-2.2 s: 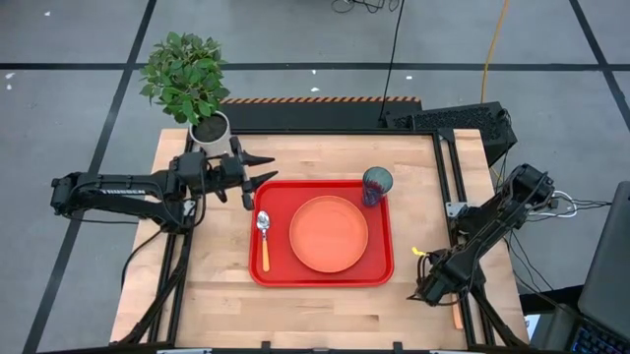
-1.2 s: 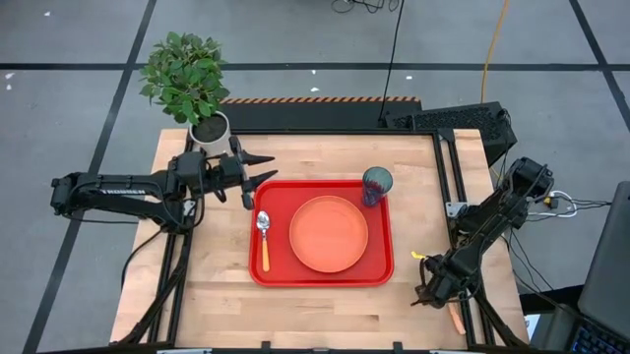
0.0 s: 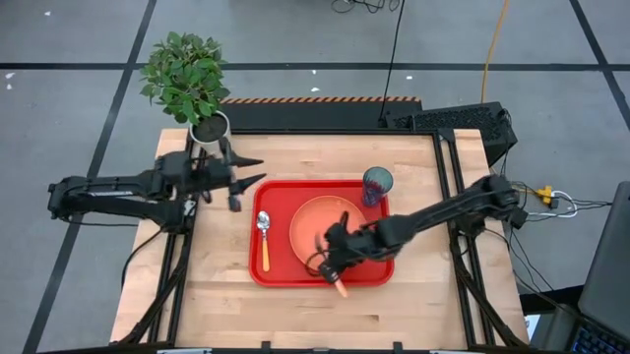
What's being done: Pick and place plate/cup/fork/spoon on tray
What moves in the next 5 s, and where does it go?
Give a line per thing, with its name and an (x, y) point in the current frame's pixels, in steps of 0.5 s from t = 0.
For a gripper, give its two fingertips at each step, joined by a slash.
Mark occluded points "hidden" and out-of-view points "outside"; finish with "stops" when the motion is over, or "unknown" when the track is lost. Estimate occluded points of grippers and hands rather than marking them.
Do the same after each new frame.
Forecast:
fork with peach handle: (330, 266) (300, 250) (279, 247) stops
robot's left gripper: (265, 162)/(267, 174) (244, 166)/(245, 179) (243, 163)/(244, 176) (243, 164)/(245, 177) (243, 163)/(244, 176) (243, 163)/(244, 176) (243, 163)/(244, 176) (243, 163)/(245, 177) (246, 164)/(247, 177) (247, 149)/(252, 159) (266, 187)/(270, 196)
robot's right gripper: (328, 263)/(328, 263) (297, 245)/(298, 244) (277, 242)/(277, 241) (275, 240)/(276, 239) (274, 225)/(274, 224) (273, 233)/(274, 233) (273, 235)/(275, 234) (270, 238)/(272, 237) (277, 223)/(276, 219) (299, 208)/(298, 206) (364, 196)/(364, 196)

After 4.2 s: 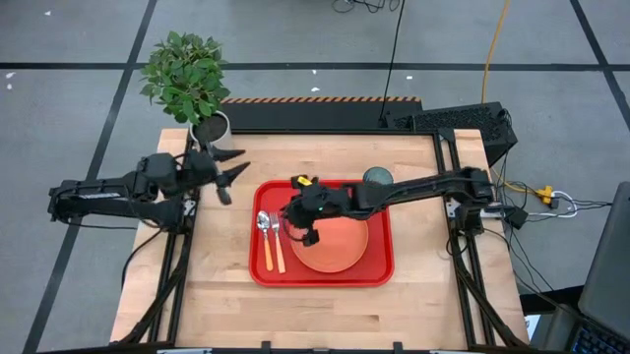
robot's left gripper: (247, 151)/(251, 163) (258, 159)/(263, 168) (255, 200)/(260, 207) (260, 218)/(265, 225) (263, 233)/(267, 241) (270, 242)/(271, 244) (270, 237)/(270, 237) (273, 230)/(273, 230) (273, 231)/(273, 231) (274, 230)/(274, 230) (273, 223)/(273, 224)
robot's right gripper: (279, 214)/(279, 209) (323, 204)/(323, 204) (383, 193)/(383, 193) (386, 196)/(386, 196) (387, 191)/(387, 191) stops

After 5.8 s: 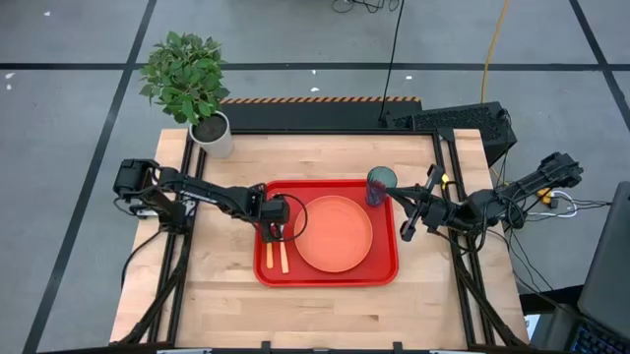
robot's left gripper: (274, 214)/(274, 214) (277, 212)/(277, 212) (276, 212)/(276, 213) (269, 214)/(269, 215) (275, 216)/(275, 216) (278, 211)/(278, 211) (275, 211)/(275, 211) (271, 210)/(271, 211) (274, 210)/(274, 211) (283, 209)/(283, 209) (286, 222)/(286, 222)

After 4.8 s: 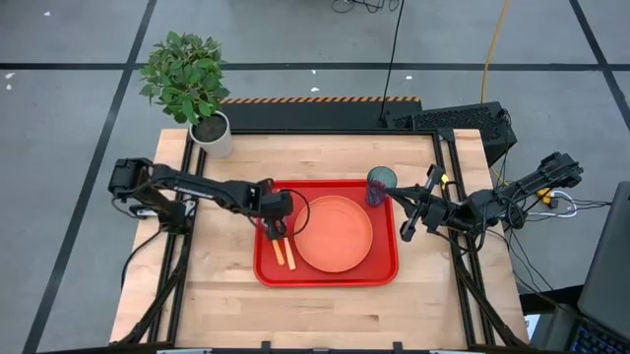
robot's left gripper: (283, 211)/(283, 211) (291, 243)/(291, 244) (296, 262)/(296, 263) (295, 265)/(295, 266) (290, 265)/(290, 265) (291, 249)/(291, 249) (276, 248)/(276, 248) (273, 251)/(273, 251) (270, 258)/(270, 258) (266, 251)/(266, 252) (274, 251)/(274, 252)

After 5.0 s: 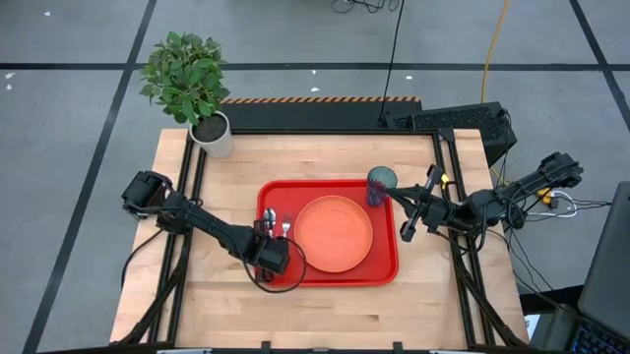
robot's left gripper: (274, 251)/(274, 252) (272, 255)/(272, 256) (271, 253)/(272, 256) (284, 240)/(285, 248) (290, 212)/(292, 220) (296, 201)/(298, 209) (294, 205)/(295, 213) (291, 205)/(292, 212) (287, 205)/(288, 212) (287, 203)/(289, 211) (263, 220)/(265, 228)

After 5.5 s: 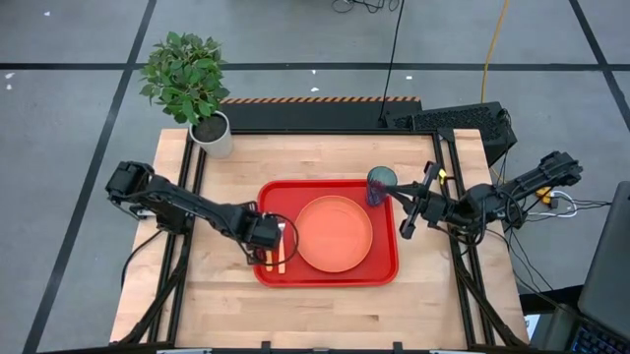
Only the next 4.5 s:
robot's left gripper: (260, 231)/(262, 238) (258, 229)/(259, 237) (265, 221)/(266, 228) (261, 225)/(263, 232) (258, 233)/(259, 241) (260, 233)/(262, 241) (260, 230)/(263, 237) (267, 225)/(270, 232) (267, 219)/(267, 220) (269, 213)/(269, 213)

